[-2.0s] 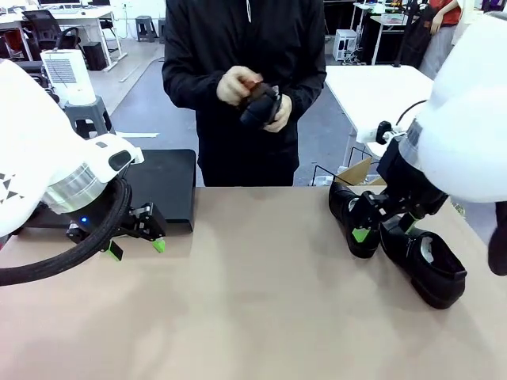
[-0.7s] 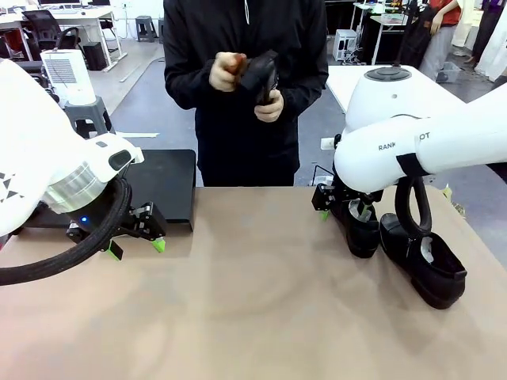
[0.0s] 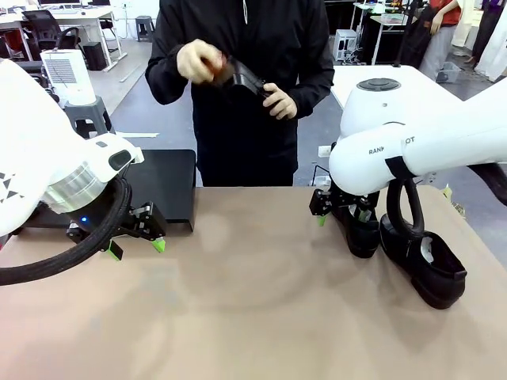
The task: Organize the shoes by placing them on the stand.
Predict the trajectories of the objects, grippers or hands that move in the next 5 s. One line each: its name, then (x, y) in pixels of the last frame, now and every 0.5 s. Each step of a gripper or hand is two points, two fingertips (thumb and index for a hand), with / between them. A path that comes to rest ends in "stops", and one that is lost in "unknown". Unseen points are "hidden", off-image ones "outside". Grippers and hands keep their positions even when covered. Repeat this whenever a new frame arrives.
black leather shoe: (355, 220) (355, 220) (355, 220) (353, 220) (350, 217) (329, 229) (329, 236) (285, 268) (253, 291) (254, 295) (254, 295)
black leather shoe: (244, 81) (240, 103) (243, 116) (241, 122) (242, 124) (245, 123) (246, 97) (250, 90) (253, 85) (271, 74) (284, 74)
brown wooden shoe brush: (219, 68) (216, 97) (216, 118) (221, 118) (222, 122) (230, 126) (223, 92) (237, 73) (246, 64) (257, 56) (264, 55)
hand on the left: (221, 60)/(212, 78) (221, 97)/(205, 104) (223, 121)/(208, 125) (228, 116)/(214, 121) (227, 123)/(212, 127) (234, 127)/(219, 131) (223, 79)/(218, 95) (242, 65)/(235, 82) (253, 54)/(243, 70) (267, 44)/(259, 59) (267, 42)/(261, 59)
hand on the right: (265, 86)/(264, 104) (261, 94)/(254, 104) (257, 101)/(250, 113) (261, 102)/(257, 120) (261, 103)/(257, 122) (261, 104)/(256, 121) (265, 95)/(261, 112) (263, 105)/(252, 111) (263, 102)/(253, 107) (292, 70)/(261, 97) (289, 71)/(257, 73)
robot's right gripper: (355, 220)/(321, 223) (354, 223)/(320, 226) (347, 229)/(329, 231) (342, 230)/(340, 230) (342, 225)/(340, 225) (318, 233)/(316, 233) (322, 239)/(320, 239) (265, 287)/(263, 287) (240, 308)/(238, 309) (250, 298)/(226, 299) (266, 292)/(218, 291)

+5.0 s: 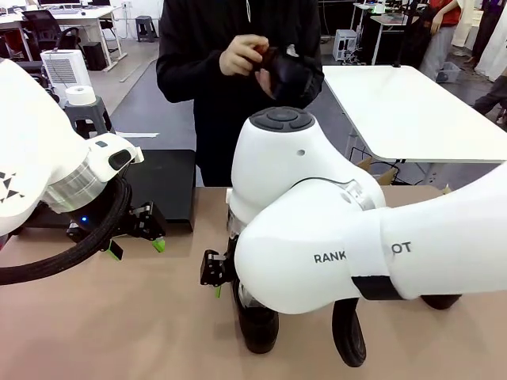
black leather shoe: (254, 295) (254, 295) (254, 295) (254, 295) (254, 295) (254, 295) (254, 295) (254, 295) (242, 289) (185, 255) (158, 247)
black leather shoe: (284, 74) (299, 82) (312, 76) (306, 85) (306, 90) (311, 90) (306, 85) (304, 83) (306, 73) (310, 80) (306, 89)
brown wooden shoe brush: (264, 55) (258, 65) (261, 71) (273, 82) (284, 78) (278, 85) (276, 69) (277, 66) (265, 71) (265, 80) (280, 75)
hand on the left: (267, 42)/(261, 59) (264, 55)/(257, 70) (267, 62)/(258, 78) (291, 67)/(280, 80) (299, 59)/(287, 75) (293, 68)/(282, 84) (288, 55)/(279, 72) (283, 56)/(277, 75) (274, 62)/(270, 79) (281, 64)/(272, 78) (300, 59)/(289, 71)
hand on the right: (289, 71)/(257, 73) (297, 83)/(269, 92) (313, 83)/(284, 99) (322, 93)/(299, 118) (322, 98)/(299, 120) (326, 100)/(299, 120) (314, 95)/(286, 110) (307, 92)/(279, 101) (312, 87)/(282, 91) (319, 92)/(293, 104) (316, 100)/(293, 114)
robot's left gripper: (161, 248)/(122, 254) (161, 248)/(122, 254) (161, 248)/(122, 254) (200, 269)/(160, 280) (259, 305)/(216, 315) (249, 301)/(210, 308) (245, 306)/(210, 315) (245, 307)/(233, 310) (238, 310)/(237, 310) (178, 271)/(176, 271) (116, 250)/(114, 251)
robot's right gripper: (266, 292)/(218, 291) (265, 294)/(218, 294) (274, 285)/(225, 287) (384, 269)/(331, 266) (394, 269)/(341, 263) stops

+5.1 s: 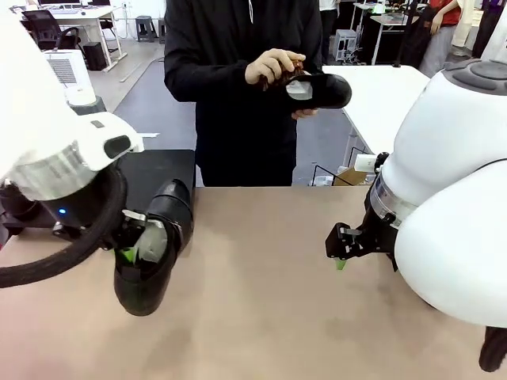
black leather shoe: (154, 247) (128, 202) (69, 174) (72, 169) (74, 170) (74, 175) (74, 180) stops
brown wooden shoe brush: (284, 74) (264, 83) (210, 103) (219, 109) (232, 113) (246, 116) (257, 120) (257, 123) (251, 120) (228, 109) (210, 108)
hand on the left: (305, 58)/(293, 70) (269, 73)/(269, 82) (210, 92)/(212, 109) (219, 98)/(223, 116) (232, 102)/(235, 121) (247, 105)/(247, 124) (259, 108)/(257, 127) (260, 111)/(257, 131) (253, 108)/(251, 128) (227, 98)/(229, 116) (209, 97)/(213, 114)
hand on the right: (315, 101)/(293, 116) (314, 93)/(290, 102) (308, 96)/(283, 104) (309, 100)/(289, 108) outside outside outside outside outside (317, 170)/(324, 174) (290, 170)/(294, 175)
robot's left gripper: (125, 255)/(123, 255) (105, 220)/(103, 221) (39, 192)/(38, 192) (48, 179)/(47, 180) (52, 184)/(50, 184) (56, 188)/(54, 188) (58, 185)/(46, 186) (66, 173)/(34, 176) (66, 169)/(25, 172) (74, 172)/(34, 175) (136, 203)/(95, 206)

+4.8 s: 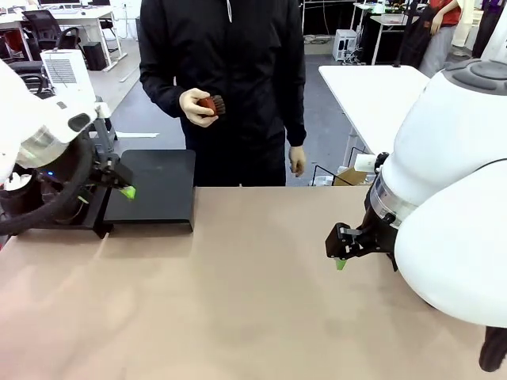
brown wooden shoe brush: (210, 106) (209, 110) (204, 131) (204, 130) (205, 130) stops
hand on the left: (209, 95)/(213, 112) (208, 99)/(212, 117) (195, 128)/(197, 148) (195, 126)/(197, 146) (197, 124)/(198, 144) (198, 123)/(199, 143) stops
hand on the right: (293, 171)/(298, 176) (286, 169)/(289, 174) (287, 178)/(292, 185) (292, 180)/(296, 187) stops
robot's left gripper: (124, 191)/(86, 194) (131, 212)/(88, 218) (133, 208)/(90, 213) stops
robot's right gripper: (393, 268)/(340, 264) (393, 268)/(340, 264) (422, 268)/(371, 273) (421, 270)/(370, 276) (453, 247)/(403, 254) (477, 240)/(434, 243) (472, 242)/(429, 247) (464, 246)/(428, 250) (462, 252)/(429, 255) (462, 260)/(429, 261) (460, 262)/(427, 262)

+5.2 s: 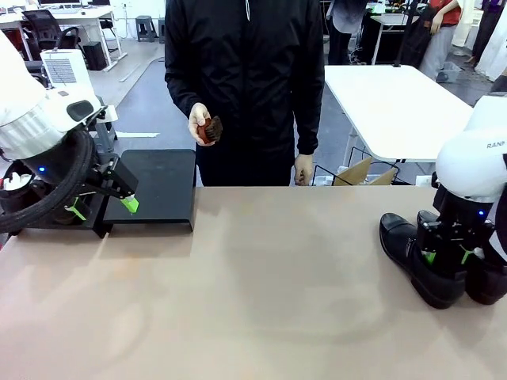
black leather shoe: (423, 260) (421, 260) (419, 260) (405, 236) (363, 242) (322, 248) (278, 266) (265, 289) (268, 303) stops
robot's right gripper: (457, 263)/(427, 263) (446, 269)/(437, 269) (443, 269)/(441, 269) (430, 248)/(428, 248) (423, 257)/(421, 257) (378, 255)/(376, 254) (296, 282)/(294, 281) (285, 303)/(282, 303) (295, 307)/(271, 305) (325, 286)/(282, 280) (317, 295)/(273, 290)

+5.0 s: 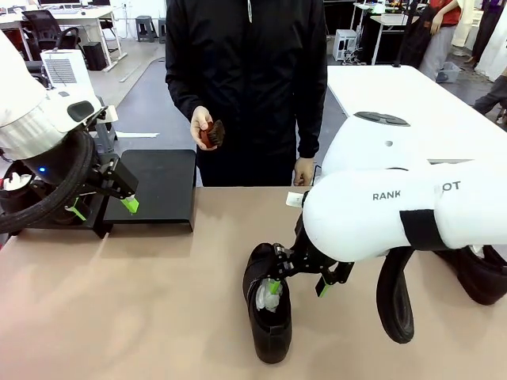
black leather shoe: (268, 303) (268, 303) (268, 303) (268, 303) (268, 303) (268, 303) (268, 303) (268, 303) (269, 303) (255, 271) (172, 197)
robot's left gripper: (133, 209)/(90, 214) (145, 215)/(102, 219) (279, 287)/(231, 285) (275, 280)/(227, 279) (326, 296)/(275, 297) (317, 293)/(271, 298) (319, 308)/(276, 313) (305, 313)/(282, 315) (292, 317)/(290, 317) (281, 288)/(279, 288) (166, 201)/(164, 201)
robot's right gripper: (317, 295)/(273, 290) (344, 283)/(300, 274) (435, 266)/(391, 245) (429, 267)/(384, 248) stops

